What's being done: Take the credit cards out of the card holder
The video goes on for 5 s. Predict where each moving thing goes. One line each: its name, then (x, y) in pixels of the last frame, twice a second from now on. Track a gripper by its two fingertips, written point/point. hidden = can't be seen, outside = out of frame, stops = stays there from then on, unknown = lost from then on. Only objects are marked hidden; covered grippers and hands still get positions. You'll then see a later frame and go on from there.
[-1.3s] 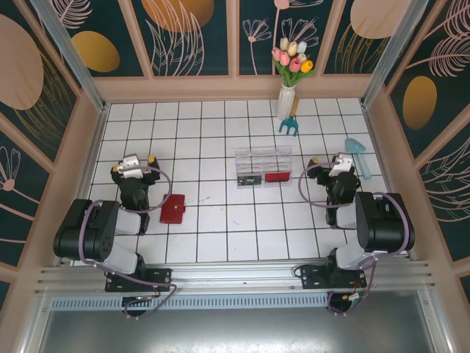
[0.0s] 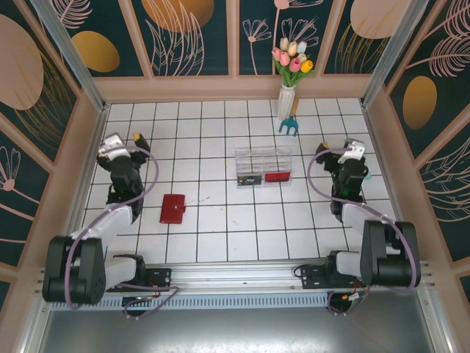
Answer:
red card holder: (173, 209) (173, 209) (174, 209) (178, 208) (198, 209) (214, 210) stops
robot's left gripper: (108, 148)/(134, 136) (119, 162)/(138, 146) (148, 207)/(164, 191) (167, 206)/(182, 194) (198, 207)/(212, 197) (163, 197)/(178, 181) (156, 208)/(172, 191) (157, 208)/(172, 192) (157, 209)/(172, 192) (157, 209)/(173, 193) (183, 211)/(186, 208)
robot's right gripper: (326, 144)/(350, 151) (312, 136)/(333, 148) (264, 150)/(289, 154) (272, 153)/(297, 157) (261, 169)/(286, 171) (220, 193)/(231, 190) (209, 208)/(219, 203) (212, 210)/(220, 205) (212, 211)/(219, 207) (215, 209)/(217, 208) (215, 208)/(215, 208)

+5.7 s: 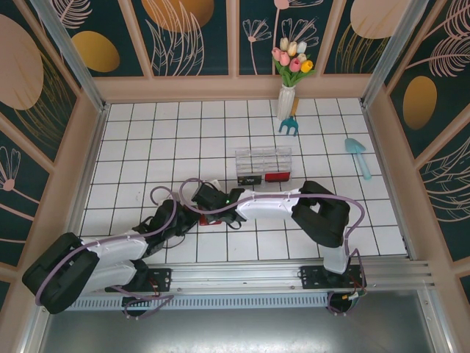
red card holder: (210, 210) (209, 210) (210, 210) (220, 211) (215, 210) (218, 208) (224, 207) (229, 206) (231, 206) stops
robot's left gripper: (199, 213)/(200, 212) (204, 212)/(204, 211) (203, 211)/(203, 211) (199, 210)/(205, 205) (187, 195)/(197, 188) (189, 203)/(198, 198) (197, 204)/(203, 201) (208, 204)/(210, 202) (205, 207)/(211, 204) (210, 208)/(216, 205) (211, 205)/(218, 202)
robot's right gripper: (214, 208)/(214, 208) (213, 209)/(213, 209) (220, 207)/(220, 207) (231, 204)/(231, 204) (217, 190)/(217, 190) (255, 197)/(255, 197) (249, 196)/(257, 196) (243, 199)/(251, 198) (246, 205)/(252, 204) stops

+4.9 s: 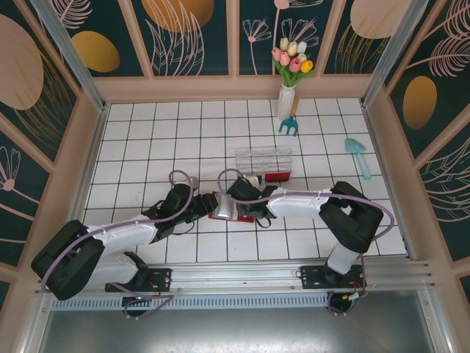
red card holder: (233, 207) (233, 207) (236, 207) (241, 207) (245, 207) stops
robot's left gripper: (211, 203)/(217, 200) (212, 210)/(219, 207) (220, 209)/(226, 206) (232, 206)/(238, 204) (254, 204)/(261, 203) (248, 200)/(255, 199) (222, 197)/(226, 196) (227, 206)/(227, 206) stops
robot's right gripper: (245, 205)/(252, 204) (245, 205)/(251, 204) (245, 205)/(252, 204) (253, 202)/(260, 202) (276, 192)/(284, 194) (275, 191)/(283, 193) (254, 200)/(257, 200) (241, 204)/(245, 204) (241, 207)/(244, 207) (241, 206)/(241, 206) (249, 206)/(249, 206)

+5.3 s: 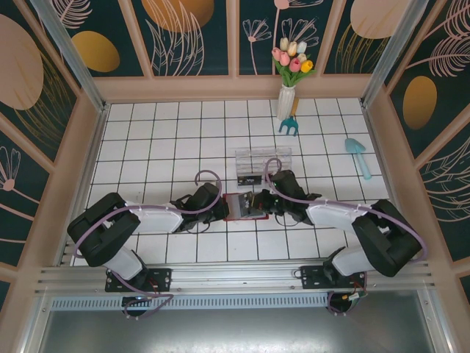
black credit card: (248, 204) (260, 199) hidden hidden hidden hidden hidden hidden hidden hidden (248, 179)
robot's left gripper: (226, 209)/(227, 209) (226, 209)/(227, 208) (210, 191)/(228, 186) (187, 189)/(207, 183) (179, 189)/(199, 183) (178, 190)/(199, 185) (178, 190)/(198, 185) (177, 191)/(197, 186) stops
robot's right gripper: (254, 203)/(254, 203) (268, 200)/(268, 200) (265, 178)/(265, 178) (248, 176)/(248, 176) (251, 181)/(251, 181) (253, 183)/(253, 183) (254, 181)/(254, 180) (251, 180)/(251, 180) (253, 179)/(253, 179) (251, 179)/(251, 178) (251, 176)/(251, 172)

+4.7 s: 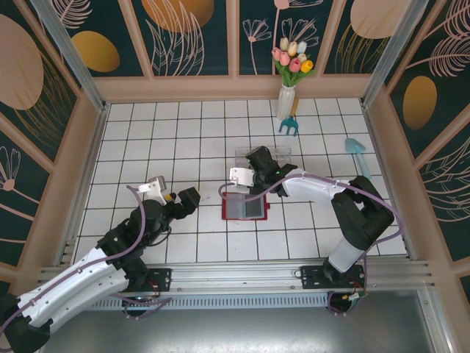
robot's left gripper: (176, 194)/(196, 189) (175, 194)/(195, 189) (178, 194)/(196, 190) (205, 201)/(216, 198) (222, 203)/(223, 203) (221, 208)/(221, 208) stops
robot's right gripper: (251, 180)/(251, 175) (250, 174)/(251, 169) (249, 161)/(251, 157) (260, 183)/(261, 183) (255, 199)/(261, 200) (256, 204)/(262, 205) (256, 204)/(262, 205) (255, 205)/(262, 206) (249, 205)/(255, 206) (250, 200)/(257, 201) (251, 204)/(259, 205)

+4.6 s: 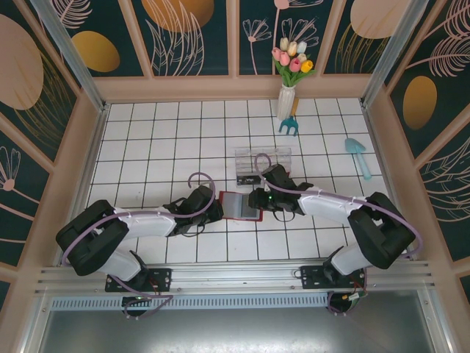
robot's right gripper: (251, 202)/(259, 203) (250, 204)/(258, 205) (242, 203)/(250, 204) (236, 200)/(243, 201) (240, 198)/(248, 199) (233, 198)/(240, 199) (235, 199)/(245, 199) (227, 196)/(240, 197) (226, 197)/(239, 197) (228, 195)/(241, 195) (242, 201)/(245, 201)

